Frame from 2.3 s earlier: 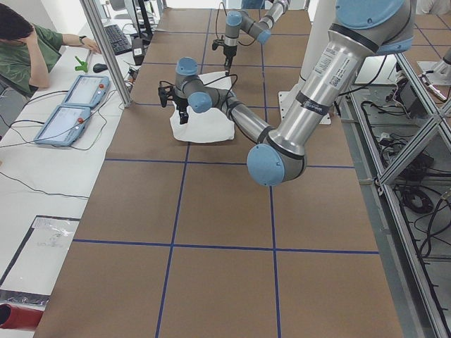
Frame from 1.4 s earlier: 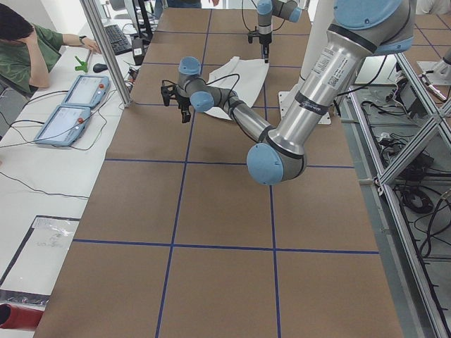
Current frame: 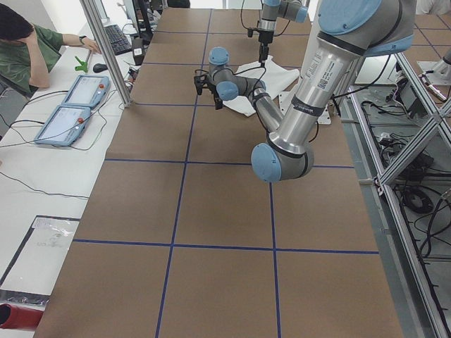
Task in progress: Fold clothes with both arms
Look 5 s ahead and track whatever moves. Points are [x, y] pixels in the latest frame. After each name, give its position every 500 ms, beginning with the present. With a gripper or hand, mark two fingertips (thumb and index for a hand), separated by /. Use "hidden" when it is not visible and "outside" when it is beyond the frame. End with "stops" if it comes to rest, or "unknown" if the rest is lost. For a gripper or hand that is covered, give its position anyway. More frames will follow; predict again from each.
white cloth: [258, 84] [256, 85] [255, 85] [253, 86] [251, 86] [248, 87] [234, 95] [219, 103] [209, 105] [201, 106] [201, 107]
robot's left gripper: [217, 109]/[213, 94] [247, 109]/[240, 97] [249, 116]/[242, 104] [253, 117]/[246, 107] [250, 115]/[247, 111] [237, 112]/[237, 111] [213, 118]/[212, 117] [182, 120]/[182, 120] [163, 113]/[163, 112] [154, 116]/[153, 111] [157, 126]/[156, 110]
robot's right gripper: [262, 68]/[260, 64] [248, 59]/[248, 56] [245, 56]/[245, 54] [244, 55]/[244, 52] [243, 55]/[243, 52] [242, 55]/[243, 53] [241, 55]/[241, 52] [240, 56]/[241, 53] [240, 56]/[240, 54] [237, 59]/[238, 55] [229, 72]/[230, 66]

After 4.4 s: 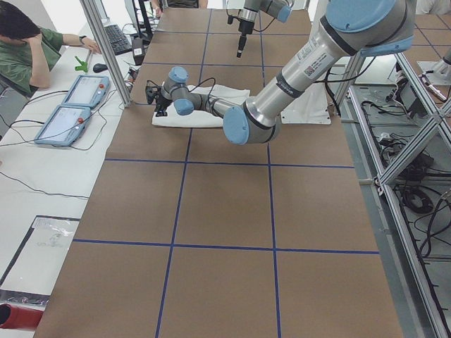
robot's left gripper: [157, 116]/[156, 112] [153, 124]/[152, 109] [173, 123]/[172, 107] [182, 119]/[181, 102] [183, 120]/[182, 103] [183, 121]/[182, 104] [186, 121]/[185, 105] [189, 123]/[188, 107] [191, 122]/[190, 106] [217, 117]/[213, 102] [244, 120]/[237, 107]
robot's right gripper: [238, 58]/[239, 55] [231, 69]/[232, 63] [225, 83]/[225, 74] [227, 95]/[226, 84] [229, 100]/[227, 88] [230, 98]/[228, 86] [231, 94]/[228, 81] [231, 85]/[228, 73] [229, 76]/[225, 65] [232, 70]/[229, 61] [233, 70]/[231, 62]

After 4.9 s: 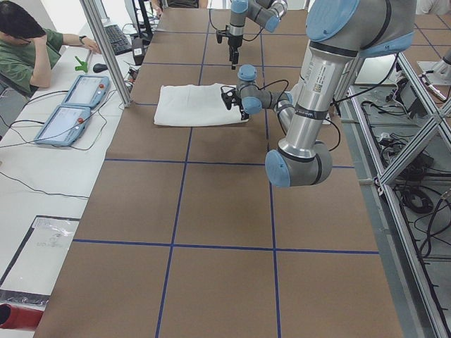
human hand on the left: [35, 37]/[31, 32] [35, 37]/[31, 32] [35, 37]/[31, 32] [35, 37]/[31, 32] [35, 37]/[31, 32] [35, 37]/[31, 32] [35, 36]/[31, 32] [34, 36]/[30, 32] [30, 34]/[27, 29] [17, 28]/[17, 21] [6, 36]/[5, 32]
robot's left gripper: [242, 119]/[235, 106] [251, 122]/[245, 111] [250, 124]/[244, 114] [250, 124]/[243, 114] [248, 123]/[242, 113] [248, 123]/[241, 113] [246, 121]/[242, 115] [244, 118]/[242, 115] [243, 114]/[243, 113] stops
robot's right gripper: [233, 70]/[231, 62] [234, 70]/[232, 62] [234, 70]/[232, 62] [233, 70]/[232, 62] [234, 70]/[232, 63] [234, 70]/[232, 63] [233, 70]/[231, 63] [233, 70]/[231, 63] [234, 72]/[233, 65] [238, 81]/[242, 73] [238, 86]/[245, 78]

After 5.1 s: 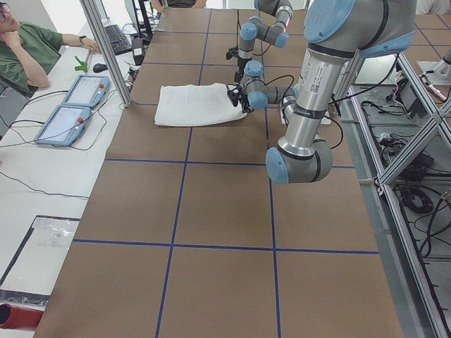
white cloth: [201, 105] [201, 105] [201, 105] [201, 105] [201, 105] [201, 105] [201, 104] [202, 104] [202, 104] [209, 105] [216, 107]
human hand on the left: [5, 37]/[3, 33] [6, 30]/[11, 21] [6, 30]/[10, 21] [4, 35]/[4, 29] [5, 36]/[2, 31] [7, 33]/[6, 25] [7, 28]/[12, 18] [6, 26]/[10, 15] [4, 25]/[5, 15] stops
robot's left gripper: [243, 112]/[243, 111] [243, 111]/[243, 111] [242, 111]/[242, 111] [241, 111]/[241, 110] [241, 111]/[241, 111] [241, 111]/[240, 111] [241, 111]/[240, 111] [241, 112]/[240, 111] [242, 110]/[241, 109] [261, 106]/[261, 105] [275, 100]/[274, 99]
robot's right gripper: [238, 87]/[245, 79] [242, 90]/[249, 81] [244, 91]/[251, 83] [246, 93]/[252, 85] [246, 94]/[252, 86] [246, 94]/[251, 87] [247, 93]/[250, 90] [247, 92]/[247, 92] [248, 90]/[248, 90] [265, 84]/[265, 84] [270, 80]/[270, 80]

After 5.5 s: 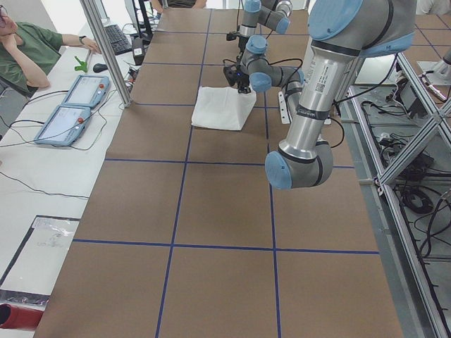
white cloth: [223, 108] [218, 108] [213, 108] [209, 109] stops
robot's left gripper: [240, 93]/[239, 92] [212, 98]/[211, 98] [201, 105]/[200, 105] [192, 108]/[192, 106] [179, 117]/[174, 105] [172, 127]/[167, 110] stops
robot's right gripper: [242, 74]/[242, 74] [216, 78]/[217, 78] [202, 82]/[202, 82] [199, 81]/[200, 81] [193, 77]/[201, 75] [195, 79]/[204, 75] [195, 91]/[201, 83] [199, 95]/[205, 86] [202, 94]/[205, 89] stops

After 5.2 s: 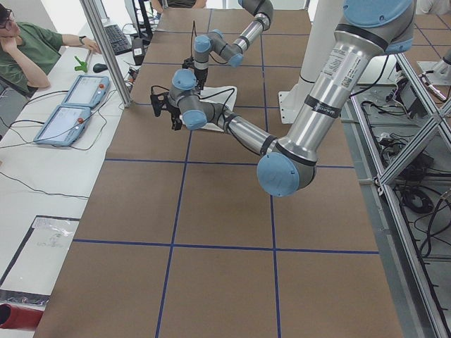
white cloth: [208, 109] [207, 109] [206, 107] [204, 102] stops
human hand on the left: [5, 29]/[9, 21] [5, 29]/[9, 21] [4, 31]/[7, 24] [3, 38]/[2, 33] stops
robot's left gripper: [173, 128]/[169, 111] [173, 128]/[169, 111] [173, 128]/[169, 110] [173, 127]/[169, 110] [173, 127]/[169, 109] [175, 128]/[170, 110] [179, 146]/[179, 127] [174, 191]/[182, 172] [170, 220]/[182, 200] [173, 239]/[184, 218] [192, 244]/[199, 220]
robot's right gripper: [199, 94]/[202, 90] [199, 93]/[200, 91] [197, 89]/[197, 89] [194, 82]/[194, 82] [196, 81]/[196, 81] [188, 73]/[192, 69] [185, 36]/[188, 31] [198, 12]/[198, 6] [211, 4]/outside [215, 8]/[214, 2] [218, 11]/[218, 7]

